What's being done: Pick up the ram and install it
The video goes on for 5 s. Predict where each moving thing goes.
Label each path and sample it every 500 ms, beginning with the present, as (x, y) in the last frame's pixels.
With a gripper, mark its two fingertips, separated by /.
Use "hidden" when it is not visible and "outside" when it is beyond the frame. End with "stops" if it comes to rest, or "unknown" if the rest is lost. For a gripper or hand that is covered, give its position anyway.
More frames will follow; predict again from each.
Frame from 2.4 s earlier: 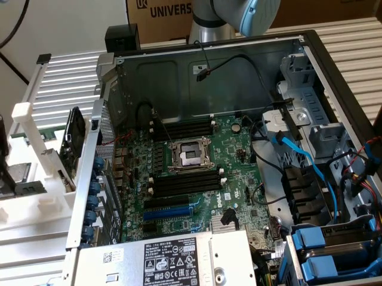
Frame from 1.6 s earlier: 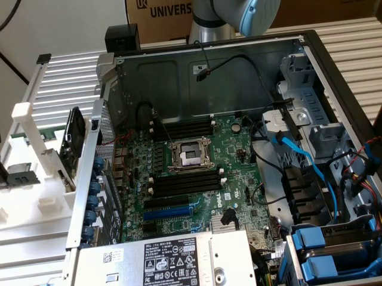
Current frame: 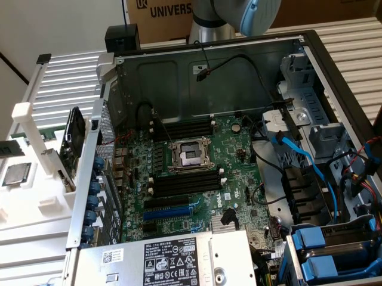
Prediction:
green RAM stick: (0, 153) (0, 146) (0, 139) (5, 133) (10, 127) (16, 121) (24, 115) (39, 108) (53, 99) (68, 85) (89, 77)
black robot gripper: outside outside outside outside outside outside (26, 115)/(28, 110) (40, 108)/(41, 104) (52, 98)/(53, 94) (68, 84)/(69, 80) (89, 76)/(90, 72)

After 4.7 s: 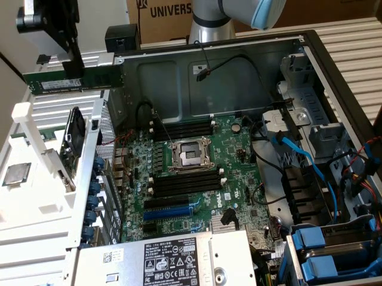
green RAM stick: (74, 80) (98, 75) (122, 70) (147, 66) (160, 66) (165, 70) (171, 73) (175, 76) stops
black robot gripper: (74, 79)/(75, 74) (99, 74)/(100, 70) (124, 70)/(125, 66) (149, 66)/(149, 62) (163, 66)/(163, 63) (169, 70)/(169, 66) (174, 74)/(174, 70) (178, 76)/(178, 72) stops

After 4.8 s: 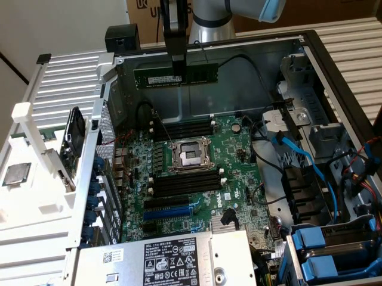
green RAM stick: (176, 76) (176, 76) (176, 77) (177, 77) (177, 78) (177, 80) (178, 83) (178, 89) (179, 96) (180, 104) (182, 111)
black robot gripper: (180, 76)/(180, 72) (180, 76)/(180, 73) (180, 77)/(180, 73) (180, 77)/(180, 74) (181, 78)/(181, 75) (181, 80)/(181, 76) (181, 83)/(181, 80) (182, 89)/(182, 85) (182, 95)/(182, 92) (183, 104)/(183, 100) (185, 111)/(185, 108)

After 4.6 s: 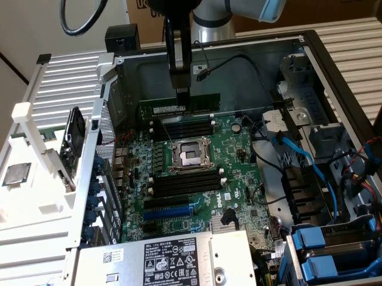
green RAM stick: (180, 106) (183, 112) (185, 119) (185, 125) (186, 130) (186, 137) (187, 143) (187, 149) (187, 153) (188, 158) (188, 162)
black robot gripper: (183, 105)/(183, 102) (186, 113)/(186, 109) (188, 119)/(188, 116) (188, 125)/(188, 122) (189, 131)/(189, 128) (189, 137)/(189, 134) (190, 144)/(190, 140) (190, 149)/(190, 146) (191, 154)/(191, 150) (191, 158)/(191, 155) (192, 163)/(192, 159)

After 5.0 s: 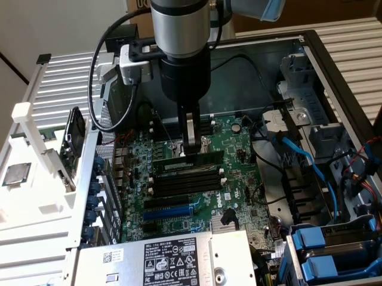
green RAM stick: (188, 162) (188, 164) (188, 166) (187, 168) (187, 169) (186, 169) (186, 170) (186, 170) stops
black robot gripper: (192, 163)/(192, 159) (191, 165)/(191, 161) (191, 167)/(191, 163) (190, 169)/(190, 165) (190, 169)/(190, 166) (189, 170)/(189, 166) (189, 170)/(189, 166) (189, 170)/(189, 167) stops

